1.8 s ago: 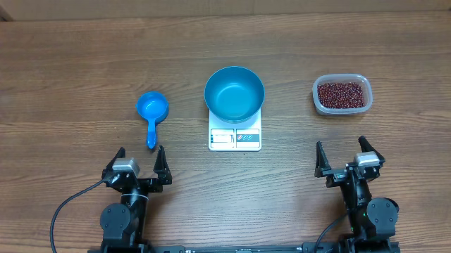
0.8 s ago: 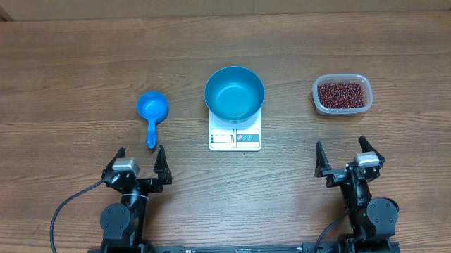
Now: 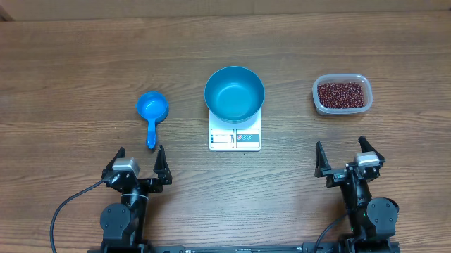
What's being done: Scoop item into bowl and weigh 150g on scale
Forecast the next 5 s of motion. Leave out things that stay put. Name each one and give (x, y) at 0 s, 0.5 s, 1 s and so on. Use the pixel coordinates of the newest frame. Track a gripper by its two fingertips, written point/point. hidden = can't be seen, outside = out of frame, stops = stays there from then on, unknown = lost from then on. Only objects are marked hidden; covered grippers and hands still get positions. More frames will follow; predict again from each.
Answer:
robot's left gripper: (125, 149)/(161, 147) (125, 149)/(161, 147) (125, 149)/(161, 147) (125, 149)/(161, 147) (125, 149)/(161, 147) (119, 150)/(159, 150) (111, 115)/(155, 122) (102, 94)/(141, 101) (112, 107)/(145, 111) (117, 100)/(148, 103) (117, 93)/(147, 97)

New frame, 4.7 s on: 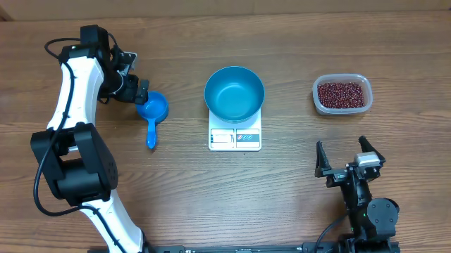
blue plastic measuring scoop: (152, 115) (152, 115) (152, 115) (152, 115) (152, 115) (152, 115) (151, 116) (148, 121) (145, 99) (141, 70) (195, 78)
robot's left gripper: (117, 95)/(147, 99) (117, 93)/(147, 97) (117, 92)/(147, 97) (121, 102)/(151, 107) (123, 104)/(152, 110) (124, 108)/(153, 113) (131, 109)/(146, 112) (140, 111)/(140, 111) (126, 84)/(126, 84) (119, 76)/(119, 76) (182, 81)/(182, 81)

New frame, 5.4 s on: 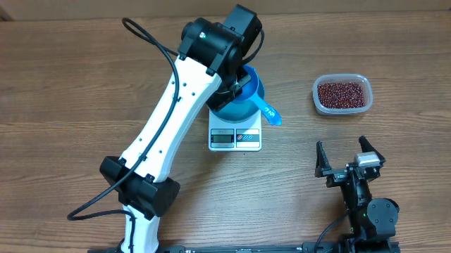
blue plastic measuring scoop: (250, 91) (249, 87) (249, 85) (255, 78) (268, 69) (282, 70) (290, 72) (293, 73) (295, 77) (301, 84) (318, 92)
robot's left gripper: (225, 97)/(226, 97) (224, 97)/(225, 96) (224, 97)/(225, 96) (233, 92)/(234, 92) (252, 84)/(252, 84) (265, 88)/(265, 88) (276, 92)/(276, 92) (278, 93)/(278, 93) (273, 111)/(285, 75) (247, 92)/(262, 51) (184, 77)/(222, 61)
robot's right gripper: (321, 143)/(360, 137) (324, 140)/(364, 135) (336, 124)/(377, 121) (307, 82)/(326, 91) (308, 58)/(316, 77) (309, 60)/(316, 75) (310, 68)/(312, 73) (311, 69)/(312, 72) (311, 73)/(311, 73) (320, 78)/(320, 78) (322, 88)/(323, 88)

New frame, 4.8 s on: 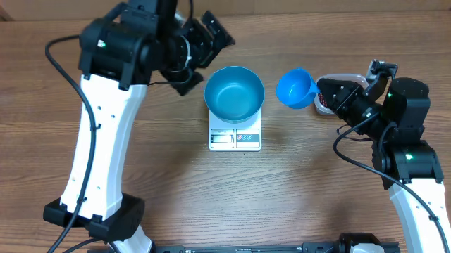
blue plastic measuring scoop: (306, 89) (337, 98) (391, 115) (388, 120) stops
robot's left gripper: (203, 76)/(232, 42) (169, 73)/(211, 66) (162, 70)/(204, 63) (175, 77)/(210, 85) (226, 109)/(246, 120) (221, 135)/(250, 146) (240, 146)/(241, 146) (245, 141)/(245, 141) stops
robot's right gripper: (321, 84)/(321, 84) (351, 91)/(351, 91) (395, 103)/(395, 103) (393, 102)/(393, 102) stops

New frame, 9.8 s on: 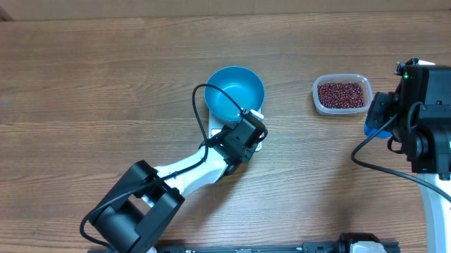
blue plastic measuring scoop: (383, 122) (383, 122) (383, 122) (383, 122) (382, 122) (381, 122) (381, 122) (381, 122) (381, 122) (374, 115) (371, 92)
robot's left gripper: (240, 136)/(240, 136) (221, 136)/(249, 153) (203, 131)/(238, 150) (199, 127)/(234, 146) (199, 123)/(235, 141) (199, 123)/(235, 141) (196, 121)/(232, 139) (182, 115)/(222, 130) stops
robot's right gripper: (387, 105)/(387, 105) (387, 105)/(387, 105) (387, 105)/(387, 105) (387, 105)/(387, 105) (386, 104)/(386, 104) (385, 104)/(385, 104) (385, 105)/(385, 105) (385, 105)/(385, 105) (385, 105)/(385, 105) (382, 99)/(382, 99) (370, 72)/(370, 72)

